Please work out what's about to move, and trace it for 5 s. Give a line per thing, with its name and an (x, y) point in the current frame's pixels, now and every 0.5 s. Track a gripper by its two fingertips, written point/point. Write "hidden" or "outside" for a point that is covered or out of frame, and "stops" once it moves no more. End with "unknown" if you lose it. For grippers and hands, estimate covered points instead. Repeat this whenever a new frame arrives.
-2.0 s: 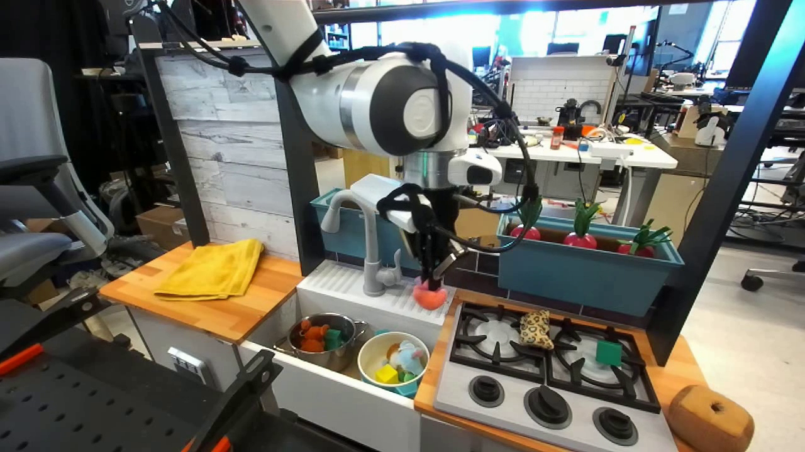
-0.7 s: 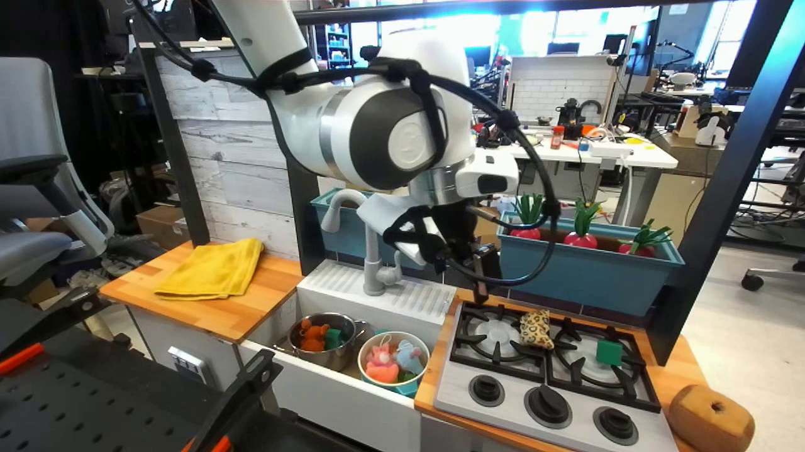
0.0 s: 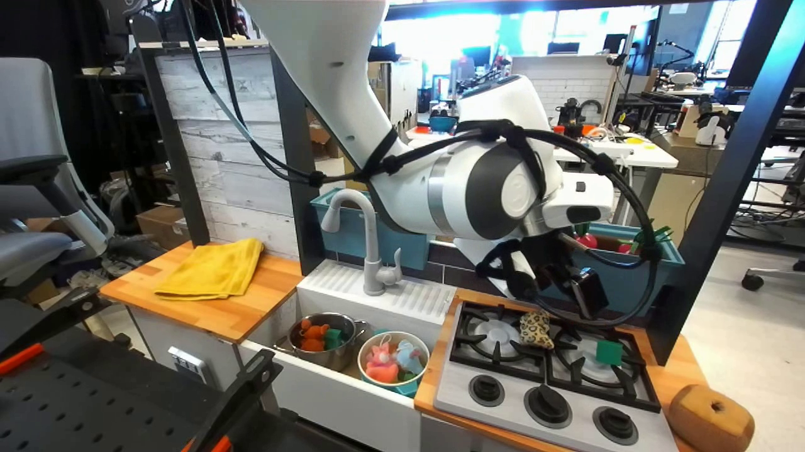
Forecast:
green cube: (609, 353) (609, 353) (609, 353) (609, 353) (609, 353) (620, 357) (626, 363) (632, 362) (651, 368) (669, 374) (669, 374)
gripper: (588, 321)/(546, 290) (611, 326)/(559, 299) (656, 333)/(586, 309) (640, 342)/(580, 315) (631, 350)/(576, 324) (665, 373)/(610, 345) (638, 367)/(596, 346) (634, 356)/(617, 349) (644, 335)/(629, 329) (665, 364)/(617, 341) (670, 367)/(609, 335)

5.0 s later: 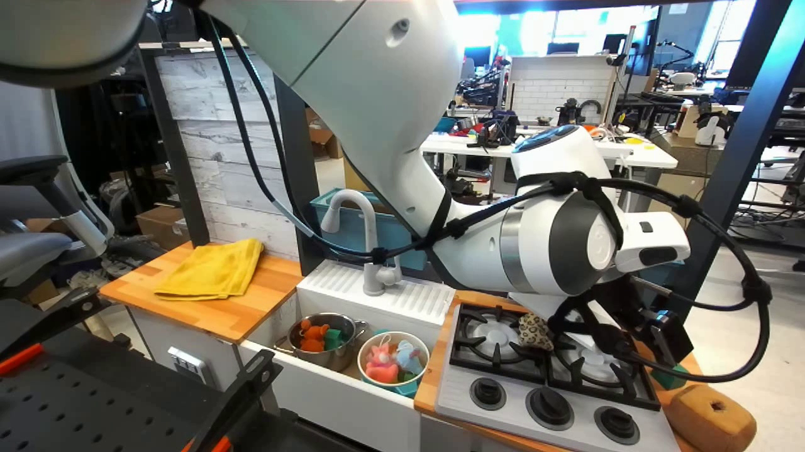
leopard plush toy: (536, 330) (536, 330) (536, 330) (536, 330) (535, 330) (535, 331) (526, 332) (506, 327) (502, 331) (509, 329) (511, 329)
gripper: (670, 367)/(609, 335) (628, 358)/(568, 330) (571, 312)/(515, 286) (526, 329)/(481, 305) (553, 337)/(503, 316) (555, 335)/(515, 317) (548, 338)/(518, 324) (533, 319)/(526, 316) (516, 323)/(496, 315) (531, 333)/(485, 315) (526, 330)/(481, 310)

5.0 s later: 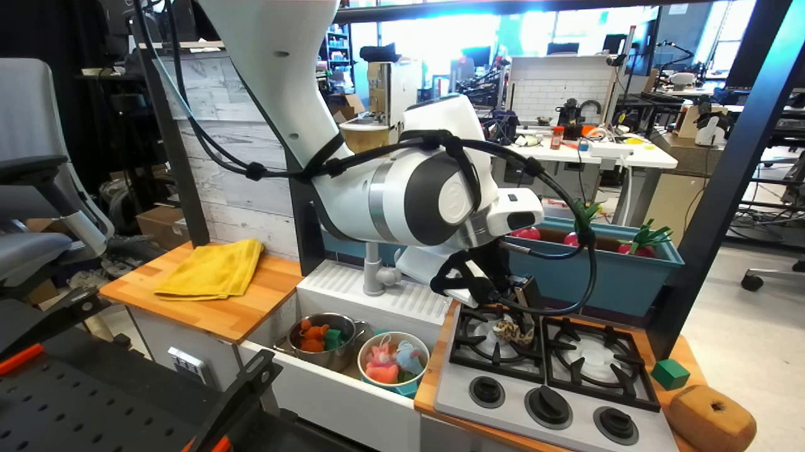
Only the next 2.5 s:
leopard plush toy: (511, 329) (516, 331) (508, 320) (469, 279) hidden (346, 296)
gripper: (526, 330)/(481, 310) (530, 335)/(504, 323) (529, 337)/(517, 331) (477, 283)/(463, 279) (350, 272)/(338, 270) (347, 279)/(328, 278)

